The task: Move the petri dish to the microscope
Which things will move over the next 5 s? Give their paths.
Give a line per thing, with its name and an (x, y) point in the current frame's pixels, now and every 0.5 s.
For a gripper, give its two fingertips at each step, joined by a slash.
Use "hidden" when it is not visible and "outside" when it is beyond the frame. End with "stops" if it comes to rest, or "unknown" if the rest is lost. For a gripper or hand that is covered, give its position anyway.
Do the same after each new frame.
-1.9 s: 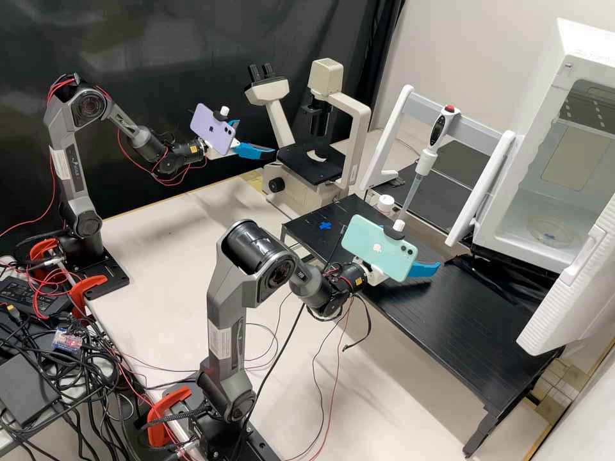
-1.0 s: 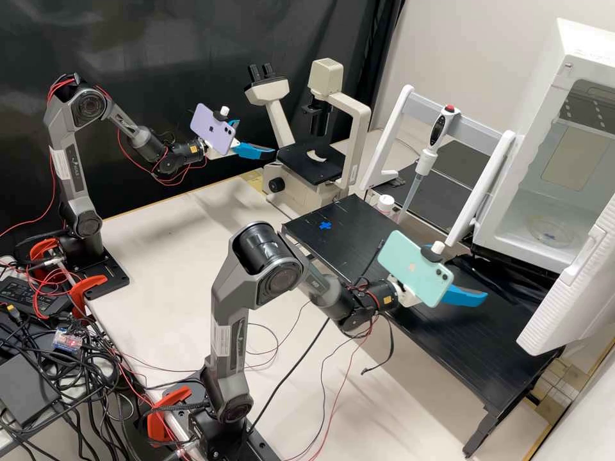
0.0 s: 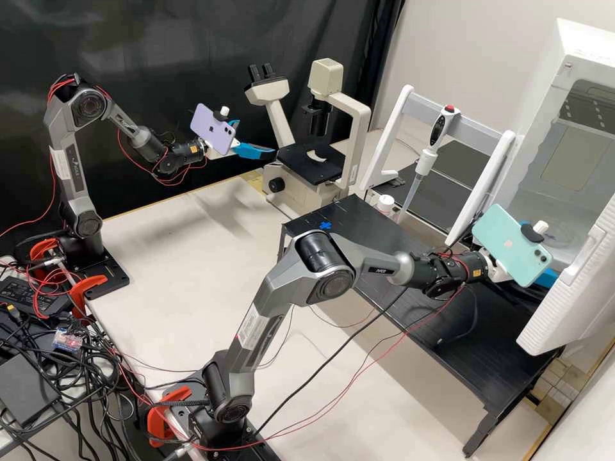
clear petri dish: (551, 230) (551, 230) (551, 230) (551, 230) (551, 230) (551, 230) (552, 232) (556, 238) (561, 243) (558, 247) (530, 248)
robot's right gripper: (579, 286)/(530, 227) (591, 261)/(534, 210) (578, 255)/(521, 211) (564, 245)/(531, 220) (562, 245)/(528, 222) (562, 246)/(528, 222) (566, 250)/(532, 226) (575, 259)/(540, 234) (589, 268)/(553, 241) (579, 269)/(544, 240) (561, 264)/(525, 234)

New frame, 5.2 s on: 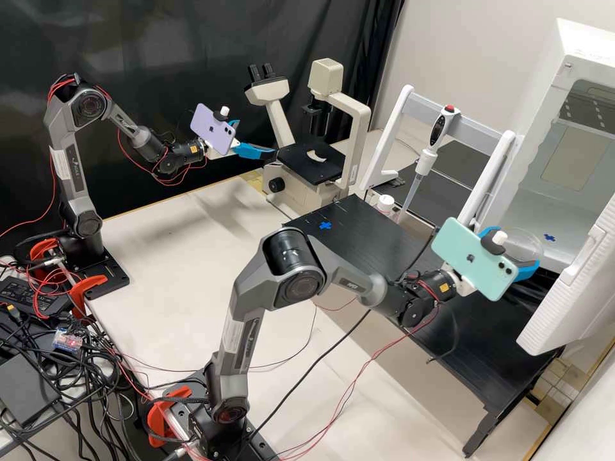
clear petri dish: (519, 248) (426, 205) (333, 163) (306, 156) (305, 155) (307, 155) hidden hidden hidden hidden (319, 152)
robot's right gripper: (540, 265)/(505, 234) (438, 218)/(399, 196) (345, 161)/(304, 156) (330, 158)/(292, 155) (325, 157)/(290, 156) (332, 164)/(299, 162) (331, 156)/(299, 153) (338, 159)/(306, 155) (349, 163)/(295, 156) stops

